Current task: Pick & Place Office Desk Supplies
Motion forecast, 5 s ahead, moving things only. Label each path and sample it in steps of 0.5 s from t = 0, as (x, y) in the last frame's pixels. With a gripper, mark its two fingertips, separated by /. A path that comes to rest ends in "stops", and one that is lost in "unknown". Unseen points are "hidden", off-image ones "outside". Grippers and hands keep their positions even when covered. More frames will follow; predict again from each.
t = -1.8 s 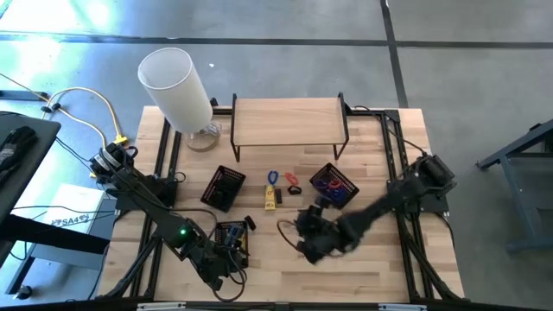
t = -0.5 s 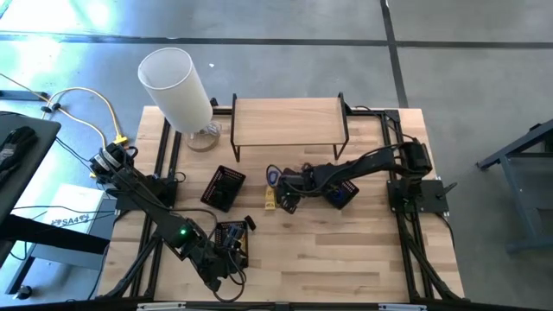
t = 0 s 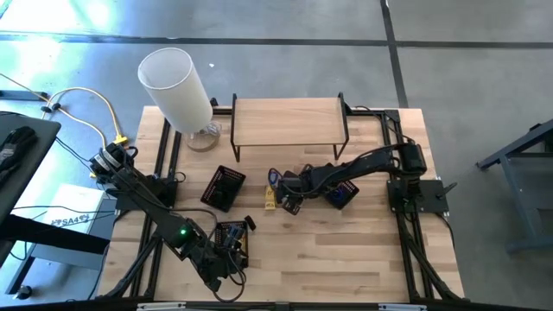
robot's left gripper: (249, 257)/(244, 268) (249, 258)/(244, 269) (249, 258)/(244, 269) (249, 258)/(245, 269) (258, 254)/(253, 265) (270, 249)/(266, 261) (273, 240)/(272, 252) (274, 239)/(272, 251) (274, 238)/(273, 250) (274, 238)/(273, 249) (273, 243)/(273, 244)
robot's right gripper: (292, 193)/(296, 187) (295, 194)/(298, 188) (296, 193)/(297, 190) (291, 202)/(291, 202) (279, 260)/(279, 260) (274, 258)/(274, 258) (273, 255)/(273, 255) (273, 249)/(273, 249) stops

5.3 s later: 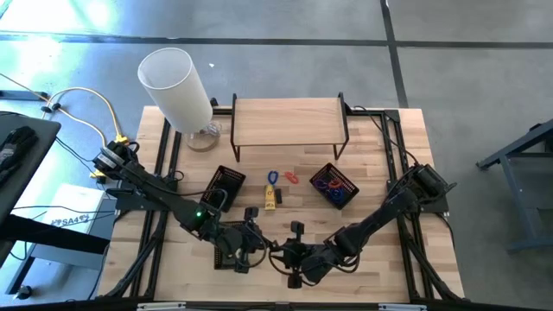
robot's left gripper: (273, 243)/(273, 243) (267, 243)/(266, 243) (233, 209)/(233, 209) (218, 182)/(218, 183) (220, 183)/(220, 184) (220, 181)/(222, 186) (226, 179)/(230, 188) (259, 199)/(259, 210) (261, 202)/(260, 219) (264, 201)/(265, 219) (272, 191)/(277, 212)
robot's right gripper: (271, 255)/(272, 251) (280, 269)/(280, 260) (281, 274)/(281, 265) (279, 274)/(279, 265) (280, 275)/(279, 266) (280, 275)/(279, 266) (280, 275)/(279, 266) (280, 275)/(280, 266) (280, 275)/(280, 266) (281, 274)/(280, 266) (285, 282)/(285, 274)

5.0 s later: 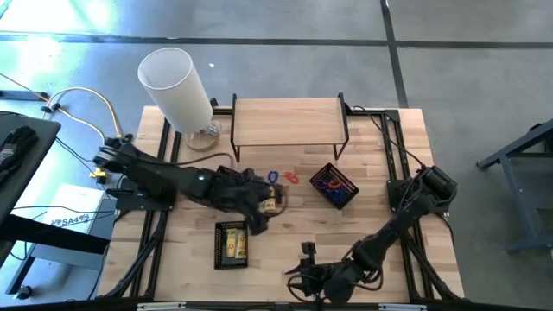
yellow snack packet: (270, 198) hidden (270, 198) (270, 198) (270, 198) (269, 197) (268, 196) (267, 196) (264, 196) (247, 213) (233, 238)
robot's left gripper: (272, 189)/(278, 210) (259, 184)/(272, 197) (264, 189)/(278, 200) (261, 192)/(275, 202) (262, 191)/(276, 201) (261, 195)/(275, 205) (260, 197)/(272, 207) (260, 196)/(267, 202) (260, 198)/(265, 202) (248, 212)/(252, 217) (218, 236)/(224, 241)
robot's right gripper: (286, 283)/(285, 274) (292, 293)/(291, 284) (296, 299)/(294, 289) (299, 305)/(297, 295) stops

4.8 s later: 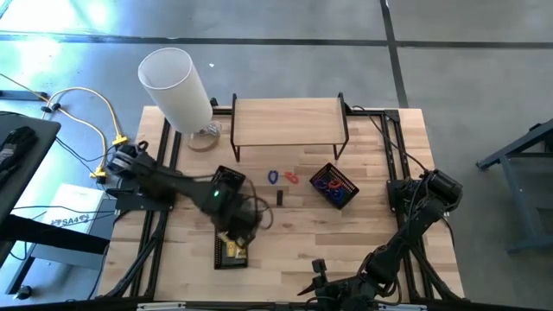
yellow snack packet: (232, 233) (234, 244) (236, 244) (236, 246) (236, 248) hidden (230, 247) stops
robot's left gripper: (230, 228)/(235, 233) (224, 230)/(230, 234) (222, 237)/(228, 242) (224, 241)/(230, 246) (226, 242)/(232, 248) (224, 241)/(233, 250) (232, 223)/(240, 235) (228, 196)/(233, 211) (213, 194)/(215, 209) (221, 215)/(220, 229) (224, 224)/(220, 238)
robot's right gripper: (300, 306)/(298, 297) (299, 309)/(297, 299) (298, 309)/(296, 300) outside/(296, 301) outside/(297, 302) outside/(298, 304) outside/(298, 305) (280, 298)/(279, 287) (267, 213)/(270, 206) (283, 184)/(291, 178) (285, 179)/(294, 172)

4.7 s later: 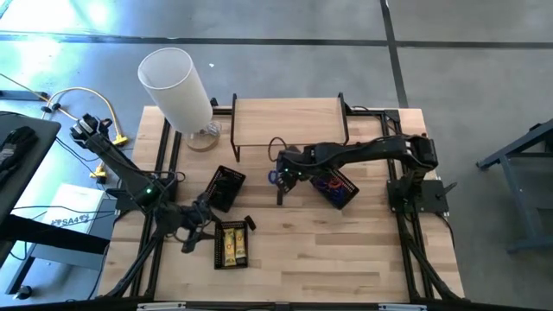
robot's left gripper: (223, 223)/(220, 237) (225, 225)/(221, 240) (230, 231)/(226, 245) (230, 234)/(224, 249) (230, 234)/(224, 249) (230, 234)/(224, 249) (231, 233)/(226, 248) (234, 230)/(230, 245) (238, 235)/(233, 250) stops
robot's right gripper: (285, 180)/(295, 172) (287, 181)/(296, 173) (283, 179)/(291, 170) (286, 180)/(293, 171) (290, 176)/(291, 174) (285, 176)/(285, 176) (283, 190)/(283, 189) (317, 194)/(317, 194) (333, 186)/(333, 186) (323, 182)/(328, 179) (322, 176)/(330, 171)

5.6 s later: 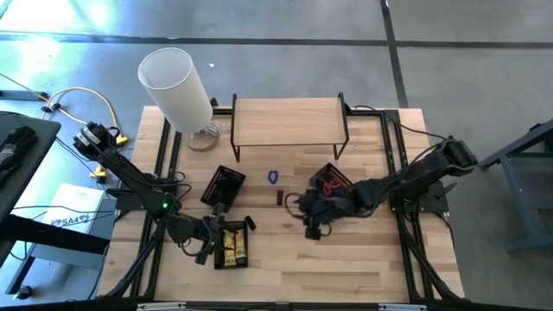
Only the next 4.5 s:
small black USB stick: (280, 198) (280, 198) (280, 198) (280, 198) (280, 198) (280, 198) (280, 198) (278, 198) (267, 211) (255, 240)
robot's right gripper: (292, 213)/(293, 202) (279, 215)/(279, 205) (280, 211)/(281, 201) (280, 210)/(280, 201) (279, 209)/(279, 199) (279, 209)/(279, 200) (279, 203)/(280, 196) (281, 197)/(281, 197) (268, 207)/(268, 207) (254, 246)/(254, 246)

